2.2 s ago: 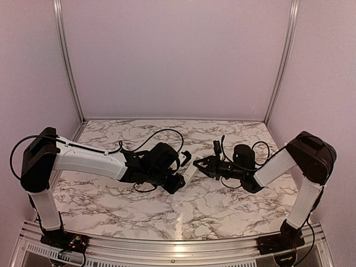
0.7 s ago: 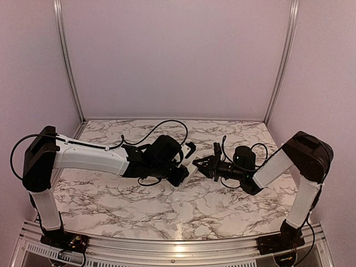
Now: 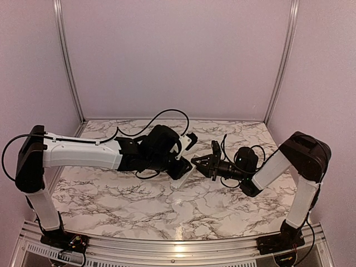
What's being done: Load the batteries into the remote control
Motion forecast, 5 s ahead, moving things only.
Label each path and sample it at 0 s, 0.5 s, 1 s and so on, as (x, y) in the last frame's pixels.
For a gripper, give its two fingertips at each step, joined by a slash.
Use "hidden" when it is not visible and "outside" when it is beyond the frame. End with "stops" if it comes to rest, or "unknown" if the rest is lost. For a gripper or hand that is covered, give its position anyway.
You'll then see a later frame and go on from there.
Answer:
white remote control: (185, 172) (186, 176) (187, 180) (188, 183) stops
robot's left gripper: (184, 162)/(191, 169) (163, 148)/(172, 160) (166, 176)/(169, 195) (179, 192)/(179, 209) (186, 196)/(185, 209) (185, 200)/(184, 210) (185, 200)/(184, 208) (185, 200)/(184, 206) (185, 201)/(184, 206) (185, 200)/(184, 207) (181, 188)/(181, 204)
robot's right gripper: (192, 161)/(192, 163) (191, 164)/(191, 166) (191, 167)/(190, 170) (190, 170)/(189, 172) (189, 171)/(188, 173) (189, 171)/(189, 173) (189, 171)/(188, 174) (188, 172)/(188, 174) (187, 173)/(187, 176) (187, 174)/(186, 177) (189, 168)/(188, 171)

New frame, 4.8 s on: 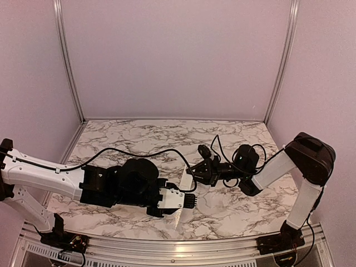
white remote control: (186, 185) (186, 183) (186, 180) (185, 181) (184, 181) (183, 181) (184, 176) (184, 161) (184, 155) (182, 155) (181, 155)
robot's left gripper: (183, 193)/(182, 205) (170, 183)/(171, 201) (176, 193)/(176, 207) (183, 192)/(182, 205) (183, 196)/(182, 203) (178, 190)/(178, 202) (158, 160)/(170, 192) (157, 146)/(175, 162) (172, 152)/(191, 164) (175, 148)/(190, 156) (175, 149)/(190, 156)
robot's right gripper: (187, 171)/(187, 174) (190, 164)/(189, 167) (188, 164)/(187, 166) (186, 167)/(185, 169) (185, 167)/(184, 169) (184, 166)/(184, 168) (187, 163)/(186, 164) (185, 142)/(186, 142) (186, 143)/(187, 143) (184, 145)/(185, 146) (183, 145)/(185, 146)

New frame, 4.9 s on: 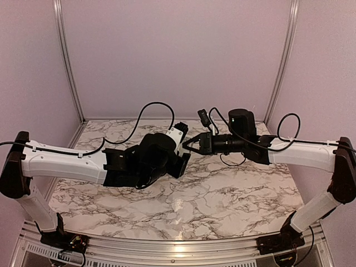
white remote control: (181, 155) (181, 154) (176, 155) (179, 148) (180, 148) (178, 148) (178, 152) (182, 161) (186, 172) (184, 174) (185, 179)
robot's left gripper: (175, 149)/(189, 156) (179, 150)/(188, 154) (172, 145)/(179, 150) (179, 142)/(182, 150) (181, 143)/(184, 152) (177, 139)/(182, 149) (133, 122)/(151, 127) (110, 132)/(128, 130) (108, 135)/(126, 134) stops
robot's right gripper: (183, 146)/(185, 146) (183, 143)/(185, 144) (195, 125)/(196, 123) (192, 134)/(186, 125) (183, 139)/(177, 131) (179, 138)/(175, 132) (173, 138)/(174, 134) (177, 151)/(182, 147) (179, 163)/(185, 159) (177, 165)/(182, 161) (174, 171)/(180, 167)

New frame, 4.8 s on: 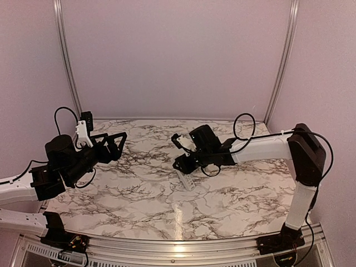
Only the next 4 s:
white remote control: (184, 177) (186, 181) (187, 184) (187, 184) (187, 184) (186, 185) (183, 186) (179, 187) (179, 187)
robot's left gripper: (107, 135)/(125, 134) (108, 140)/(126, 140) (107, 140)/(126, 141) (109, 140)/(128, 141) (112, 138)/(131, 139) (114, 138)/(134, 139) (114, 138)/(133, 138) (120, 138)/(140, 139) (135, 141)/(156, 143)
robot's right gripper: (174, 167)/(180, 164) (176, 179)/(182, 176) (175, 181)/(184, 176) (181, 172)/(193, 166) (203, 174)/(217, 167) (201, 186)/(215, 177) (190, 195)/(203, 185) (184, 198)/(196, 188) (194, 164)/(207, 158)

